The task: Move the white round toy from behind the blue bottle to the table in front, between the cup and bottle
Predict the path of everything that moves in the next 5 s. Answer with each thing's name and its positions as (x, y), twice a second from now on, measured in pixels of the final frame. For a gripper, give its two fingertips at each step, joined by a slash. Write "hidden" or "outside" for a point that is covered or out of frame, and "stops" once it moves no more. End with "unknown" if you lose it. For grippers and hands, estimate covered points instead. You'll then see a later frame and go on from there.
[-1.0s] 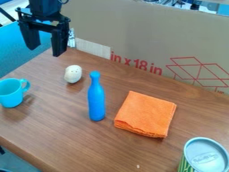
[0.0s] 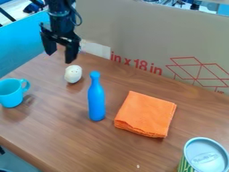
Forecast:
white round toy: (73, 74) (73, 74) (73, 74) (73, 73) (72, 71) (68, 69) (49, 62) (23, 73) (32, 101) (48, 124) (54, 121)
black robot gripper: (51, 54)/(70, 62) (62, 59)/(79, 66) (64, 64)/(82, 70) (64, 67)/(81, 73) (64, 70)/(79, 75) (60, 71)/(74, 76) (39, 64)/(54, 72) (9, 73)/(27, 85) (19, 100)/(33, 114) (38, 123)/(47, 137) (45, 120)/(54, 132)

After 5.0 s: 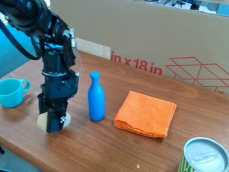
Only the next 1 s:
white round toy: (54, 121) (42, 121) (40, 122)
black robot gripper: (45, 120)/(54, 132) (33, 120)/(45, 132) (30, 115)/(44, 124)

